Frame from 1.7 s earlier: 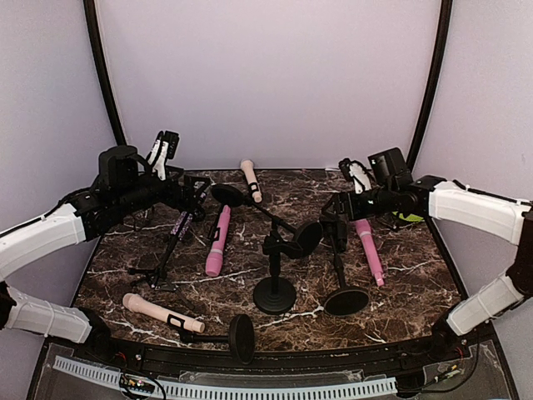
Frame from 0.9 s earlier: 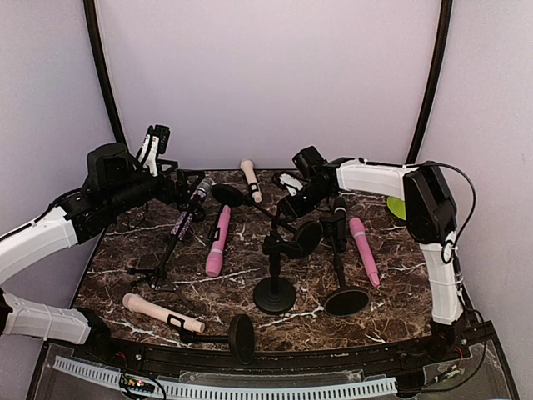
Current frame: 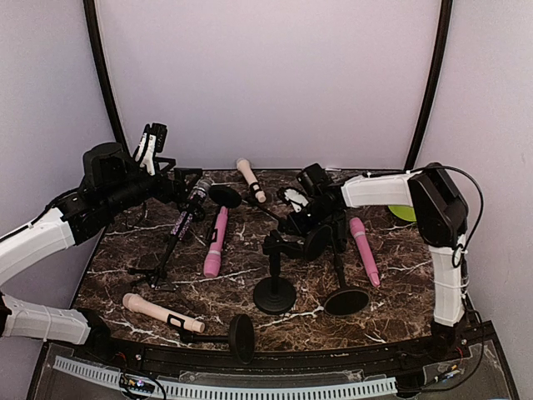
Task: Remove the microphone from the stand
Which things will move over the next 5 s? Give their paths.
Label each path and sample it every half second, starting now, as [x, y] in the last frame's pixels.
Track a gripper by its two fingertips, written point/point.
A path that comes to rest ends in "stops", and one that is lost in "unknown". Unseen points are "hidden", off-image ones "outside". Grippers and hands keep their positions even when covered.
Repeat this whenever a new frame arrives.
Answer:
beige microphone: [251, 179] [271, 141] [283, 104] [266, 78] [271, 61] [277, 64] [281, 58] [290, 60] [304, 73] [301, 85] [283, 110]
black round-base microphone stand: [294, 228] [300, 208] [305, 187] [296, 175] [297, 171] [303, 179] [306, 179] [304, 182] [300, 191] [288, 199] [264, 213]
robot's left gripper: [174, 162]/[201, 172] [174, 162]/[201, 172] [183, 164]/[207, 175] [216, 145]/[235, 158] [264, 143]/[282, 153] [279, 134]/[292, 139] [292, 139]/[296, 141] [294, 139]/[296, 139] [294, 155]/[297, 156] [288, 169]/[291, 171] [262, 182]/[265, 185]
robot's right gripper: [286, 231]/[290, 230] [291, 210]/[295, 209] [298, 186]/[302, 185] [285, 176]/[289, 175] [288, 179]/[291, 177] [296, 184]/[299, 181] [298, 184]/[301, 181] [299, 182]/[303, 179] [318, 170]/[340, 155] [296, 187]/[316, 176] [294, 195]/[315, 185]

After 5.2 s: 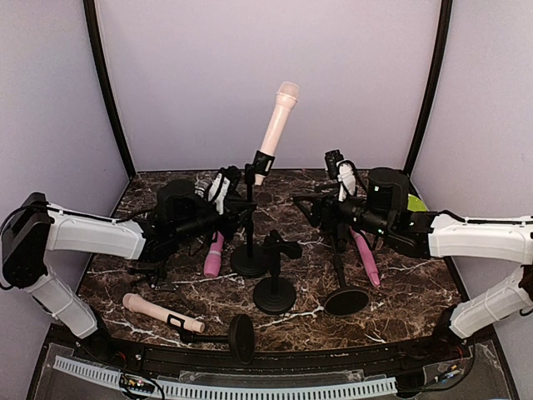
beige microphone: [275, 132] [264, 133] [273, 135] [279, 137] [279, 137] [279, 137] [279, 137] [278, 136] [275, 135] [268, 133] [259, 129]
robot's left gripper: [252, 202]/[255, 205] [249, 205]/[252, 208] [252, 197]/[260, 205] [245, 192]/[260, 204] [221, 201]/[234, 204] [235, 221]/[242, 219] [240, 226]/[245, 223] [244, 227]/[248, 224] stops

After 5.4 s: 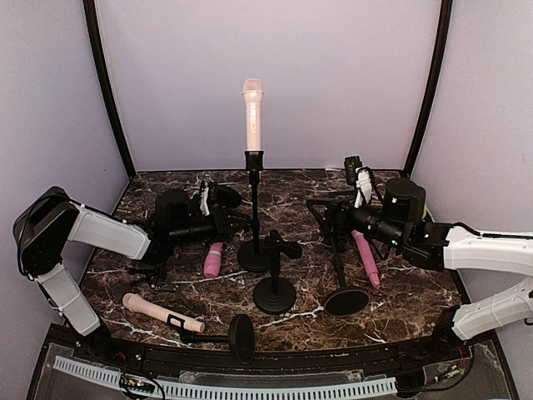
robot's left gripper: [245, 223]/[249, 219] [239, 210]/[247, 206] [240, 219]/[247, 215] [243, 226]/[247, 224] [246, 225]/[247, 224] [240, 225]/[248, 221] [237, 208]/[249, 220] [236, 211]/[246, 229] [243, 220]/[252, 239] [244, 217]/[251, 234] [245, 220]/[250, 230]
robot's right gripper: [308, 202]/[329, 194] [311, 202]/[332, 194] [311, 202]/[332, 194] [311, 202]/[332, 194] [311, 203]/[333, 196] [311, 203]/[333, 196] [314, 203]/[336, 196] [317, 202]/[339, 195] stops

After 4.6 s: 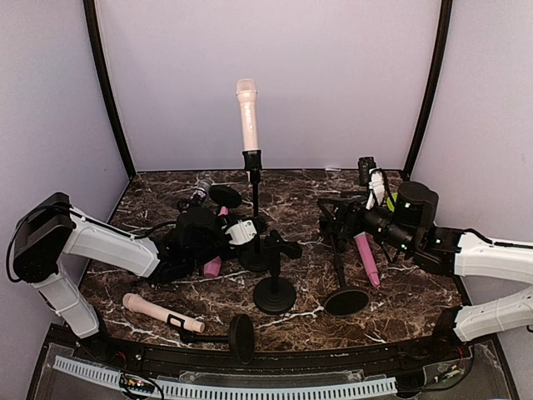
robot's left gripper: [244, 216]/[251, 233] [245, 220]/[250, 230] [245, 226]/[251, 235] [243, 229]/[249, 237] [239, 223]/[251, 244] [239, 221]/[246, 235] [244, 226]/[246, 230] [242, 227]/[245, 230] stops

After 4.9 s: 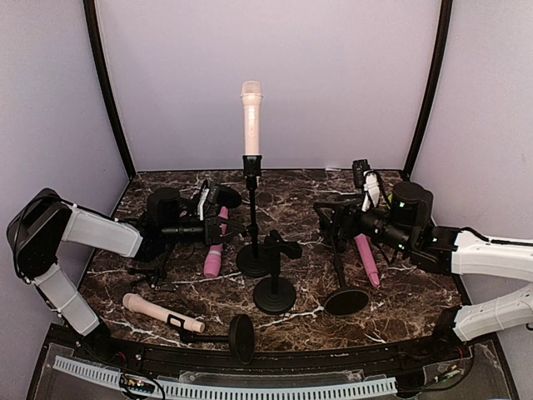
beige microphone: [252, 131] [252, 131] [252, 131] [251, 131] [251, 132] [262, 133] [266, 133] stops
robot's left gripper: [242, 231]/[243, 231] [241, 231]/[242, 231] [241, 231]/[242, 231] [240, 233]/[242, 233] [240, 232]/[241, 231] [242, 233]/[243, 232] [232, 223]/[241, 223] [236, 222]/[245, 239] [242, 218]/[250, 237] [248, 219]/[255, 237] [251, 222]/[256, 236]
robot's right gripper: [315, 205]/[337, 198] [293, 183]/[316, 175] [260, 152]/[282, 148] [237, 145]/[259, 144] [242, 145]/[250, 145] [251, 150]/[259, 148] [255, 147]/[263, 147] stops

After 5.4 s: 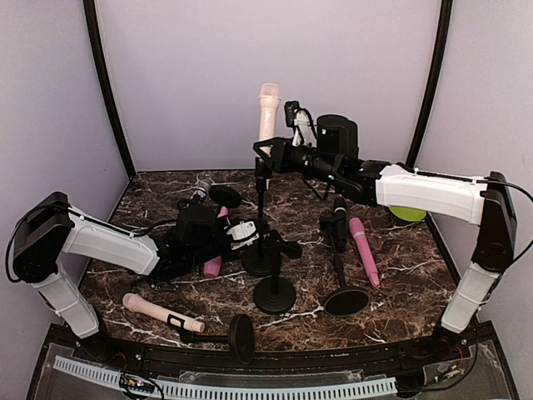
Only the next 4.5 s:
beige microphone: [266, 133] [266, 134] [266, 134] [266, 134] [266, 134] [266, 134] [266, 136] [270, 137] [269, 155] [266, 175]
black round-base microphone stand: [261, 226] [259, 226] [259, 227] [259, 227] [259, 227] [259, 227] [260, 227] [261, 228] [260, 235] [260, 242]
robot's left gripper: [251, 223]/[255, 233] [249, 226]/[253, 235] [243, 226]/[252, 245] [238, 214]/[250, 239] [239, 218]/[247, 237] [245, 227]/[248, 235] [245, 231]/[247, 235] [247, 235]/[249, 238] [247, 236]/[249, 238] [242, 235]/[251, 251]
robot's right gripper: [255, 147]/[264, 147] [255, 147]/[264, 147] [255, 147]/[264, 148] [255, 147]/[264, 148] [255, 147]/[264, 148] [255, 147]/[264, 148] [256, 149]/[265, 149] [259, 151]/[268, 150] [256, 162]/[277, 161] [263, 155]/[289, 156]

